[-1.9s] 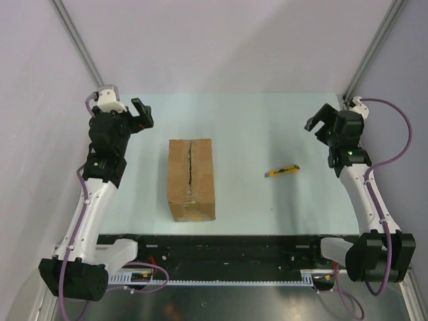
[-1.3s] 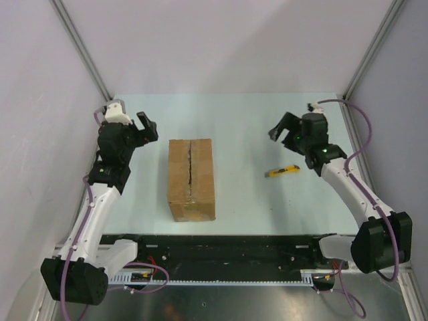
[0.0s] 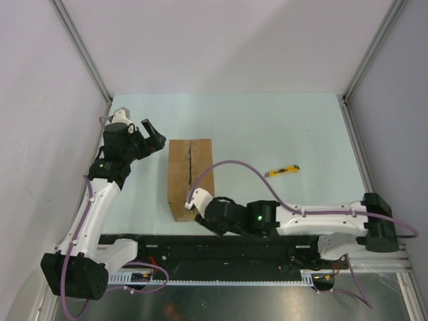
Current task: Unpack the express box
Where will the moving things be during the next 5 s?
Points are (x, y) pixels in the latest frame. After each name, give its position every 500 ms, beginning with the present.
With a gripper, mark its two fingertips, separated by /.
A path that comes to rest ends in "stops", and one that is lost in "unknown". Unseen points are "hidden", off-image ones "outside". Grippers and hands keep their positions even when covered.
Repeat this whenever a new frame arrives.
taped cardboard box: (191, 179) (189, 168) (193, 155) stops
yellow utility knife: (282, 171) (282, 171) hidden (282, 171) (282, 171) (282, 171) (282, 171) (283, 169) (272, 141) (263, 125) (264, 120)
robot's left gripper: (144, 146)/(163, 137) (142, 141)/(162, 132) (139, 133)/(160, 124) (142, 129)/(162, 120) (143, 129)/(164, 121) (146, 131)/(166, 123) (146, 131)/(166, 123) (156, 132)/(175, 125) (213, 132)/(230, 134) (239, 135)/(254, 141) (251, 130)/(260, 133)
robot's right gripper: (207, 222)/(210, 215) (209, 201)/(217, 193) (224, 166)/(236, 160) (261, 153)/(274, 156) (282, 164)/(289, 172) (283, 167)/(287, 175) (281, 168)/(284, 172) (283, 167)/(285, 171) (269, 135)/(271, 140) (264, 121)/(265, 125) (265, 117)/(266, 122)

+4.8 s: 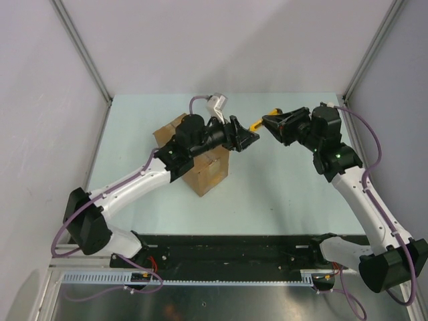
yellow utility knife: (264, 120) (264, 120) (261, 117) (255, 114) (252, 113) (257, 113) (259, 112) (259, 113) (259, 114) (258, 118) (263, 132)
robot's left gripper: (247, 131)/(259, 135) (252, 126)/(259, 129) (256, 126)/(256, 126) (237, 115)/(237, 115) (236, 118)/(236, 118) (243, 123)/(243, 123) (244, 120)/(244, 120) (244, 121)/(244, 121) (244, 121)/(244, 121) (202, 111)/(210, 111) (127, 145)/(144, 132)
robot's right gripper: (264, 118)/(265, 122) (265, 118)/(266, 122) (265, 117)/(266, 124) (270, 106)/(275, 120) (262, 113)/(263, 113) (255, 118)/(252, 115) (250, 117)/(248, 117) (249, 115)/(248, 115) (249, 115)/(248, 115) (251, 116)/(252, 116) (261, 130)/(263, 131)

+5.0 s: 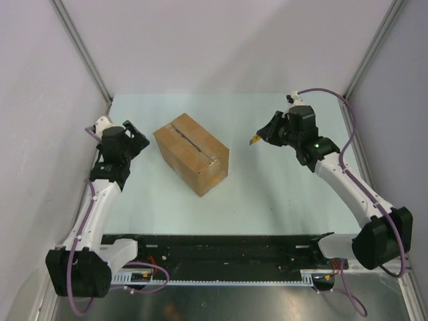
taped cardboard box: (193, 154) (193, 154) (194, 154) (206, 152) (217, 157) (227, 164) stops
yellow utility knife: (263, 133) (264, 134) (266, 134) (267, 133) (260, 128) (251, 123) (236, 123) (230, 126) (229, 127) (227, 130) (224, 130)
robot's left gripper: (126, 149)/(142, 136) (142, 143)/(155, 128) (162, 132)/(173, 118) (185, 123)/(194, 116) (212, 132)/(219, 130) (204, 116)/(216, 115) (201, 125)/(216, 125) (201, 127)/(216, 128) (200, 126)/(214, 127) stops
robot's right gripper: (260, 132)/(262, 133) (261, 134)/(262, 135) (263, 133)/(264, 134) (264, 133)/(266, 133) (253, 131)/(255, 131) (246, 121)/(248, 121) (230, 119)/(232, 119) (224, 123)/(226, 122) (223, 123)/(224, 122) (221, 125)/(223, 124) (218, 123)/(220, 123)

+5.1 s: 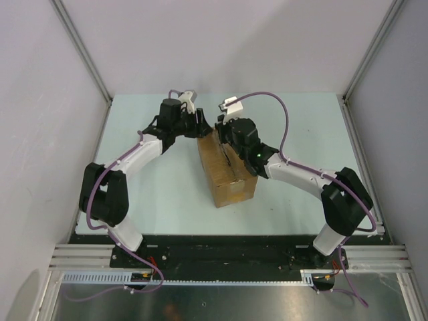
robot's right gripper: (218, 123)/(220, 122) (218, 125)/(220, 124) (219, 128)/(221, 128) (222, 134)/(224, 133) (226, 140)/(228, 139) (230, 147)/(232, 147) (235, 155)/(237, 155) (240, 161)/(242, 160) (242, 165)/(244, 165) (246, 172)/(248, 172) (257, 181)/(259, 181)

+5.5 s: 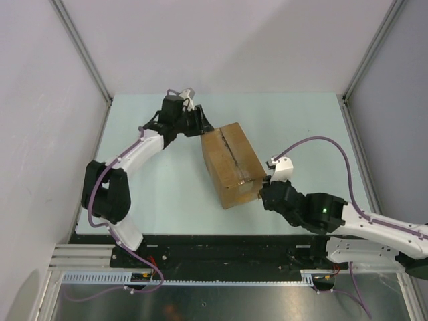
taped cardboard box: (233, 165) (233, 165) (232, 165) (225, 165) (218, 164) stops
yellow utility knife: (264, 193) hidden hidden hidden hidden hidden (279, 137) (274, 138) (266, 135) (262, 136) (261, 137)
robot's left gripper: (204, 130)/(213, 128) (186, 123)/(196, 120) (202, 131)/(210, 129) (191, 137)/(199, 136) (177, 155)/(184, 154) (167, 139)/(176, 138) (212, 127)/(224, 129) (225, 131)/(240, 137) stops
robot's right gripper: (263, 190)/(265, 190) (270, 186)/(272, 186) (267, 177)/(269, 177) (268, 158)/(270, 158) (257, 134)/(259, 134) (263, 114)/(265, 114) (277, 126)/(279, 126) (272, 138)/(273, 138) (263, 133)/(265, 133) (262, 133)/(263, 134) (258, 134)/(260, 135)

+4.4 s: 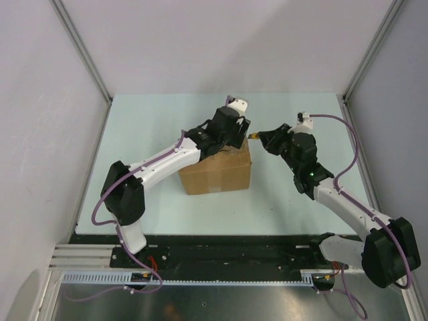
yellow utility knife: (263, 136) (261, 137) (260, 139) (260, 144) (259, 148) (261, 153) (264, 156) (266, 158) (265, 153) (263, 151) (259, 151)
robot's left gripper: (225, 129)/(241, 136) (225, 130)/(240, 136) (226, 134)/(238, 138) (226, 136)/(237, 138) (226, 136)/(237, 137) (227, 136)/(238, 138) (227, 136)/(238, 138) (226, 136)/(241, 139) (228, 138)/(243, 145) (233, 150)/(242, 155) (232, 154)/(241, 158)
robot's right gripper: (261, 133)/(262, 134) (259, 134)/(260, 135) (257, 138)/(259, 139) (258, 144)/(260, 144) (258, 147)/(259, 148) (260, 152)/(262, 152) (261, 153)/(262, 154) (267, 155)/(268, 156) (263, 151)/(264, 151) (262, 149)/(263, 150) (259, 149)/(260, 150)

